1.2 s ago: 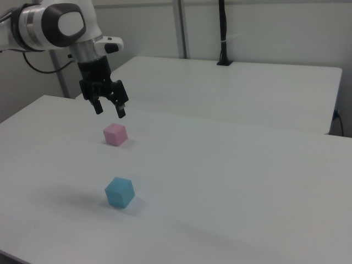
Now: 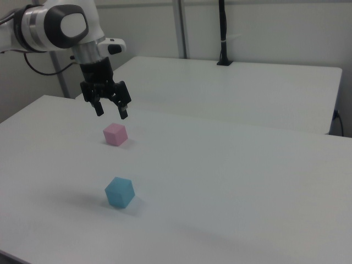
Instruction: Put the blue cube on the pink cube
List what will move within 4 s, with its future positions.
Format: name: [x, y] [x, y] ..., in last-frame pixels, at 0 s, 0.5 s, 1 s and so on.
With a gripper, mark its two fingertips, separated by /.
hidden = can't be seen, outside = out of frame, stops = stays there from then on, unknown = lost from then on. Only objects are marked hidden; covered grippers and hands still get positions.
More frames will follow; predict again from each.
blue cube: [120, 193] [120, 193] [120, 193] [122, 191] [119, 170] [113, 138] [109, 122] stops
gripper: [124, 118]/[102, 115] [122, 145]/[99, 143] [131, 187]/[108, 186] [127, 191]/[113, 190] [128, 147]/[116, 146] [114, 117]/[102, 117] [114, 122]/[104, 121] [114, 120]/[104, 119] [116, 118]/[98, 116]

